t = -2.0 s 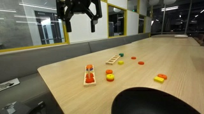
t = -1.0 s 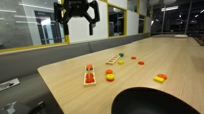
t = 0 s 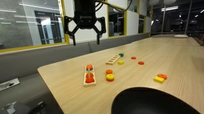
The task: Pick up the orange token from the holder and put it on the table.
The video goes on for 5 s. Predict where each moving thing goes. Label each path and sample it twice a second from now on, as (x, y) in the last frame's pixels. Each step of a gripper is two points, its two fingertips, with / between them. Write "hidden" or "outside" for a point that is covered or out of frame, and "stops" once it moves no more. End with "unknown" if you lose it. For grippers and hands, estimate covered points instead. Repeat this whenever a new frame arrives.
gripper: (97, 44)/(76, 46) (100, 50)/(79, 51) (102, 53)/(82, 55) (97, 51)/(77, 53) (87, 51)/(68, 54) (85, 56)/(67, 58) (88, 63)/(72, 64) (95, 68)/(78, 70) (97, 72)/(81, 74) (98, 75)/(81, 76) (98, 75)/(82, 77)

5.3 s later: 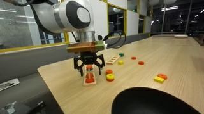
red-orange round token: (90, 75) (91, 75) (92, 75) (92, 75) (92, 75) (92, 75) (92, 75) (92, 75) (94, 75) (94, 75) (95, 70)
wooden peg holder with tokens: (90, 75) (91, 75) (92, 75) (92, 75) (92, 75) (92, 75) (92, 75) (92, 75) (94, 75) (94, 75) (95, 75)
gripper: (99, 74)/(83, 76) (97, 76)/(86, 77) (97, 76)/(86, 77) (98, 75)/(86, 77) (100, 74)/(84, 76) (100, 74)/(84, 75) (101, 73)/(85, 75) (101, 72)/(85, 73) (99, 73)/(89, 74) (98, 74)/(91, 74) (99, 69)/(92, 70)

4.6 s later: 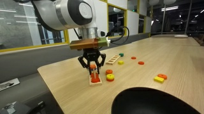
red-orange round token: (94, 75) (95, 68) (96, 62) (105, 64) (110, 72) (112, 78) (115, 81) (115, 84) (113, 87) stops
gripper: (98, 74)/(91, 74) (99, 68)/(92, 69) (100, 60)/(93, 61) (108, 62)/(101, 64) (114, 70)/(107, 72) (116, 77)/(108, 78) (120, 80)/(111, 81) (119, 82)/(110, 82) (125, 81)/(104, 80) (121, 74)/(99, 73) (115, 32)/(90, 33)

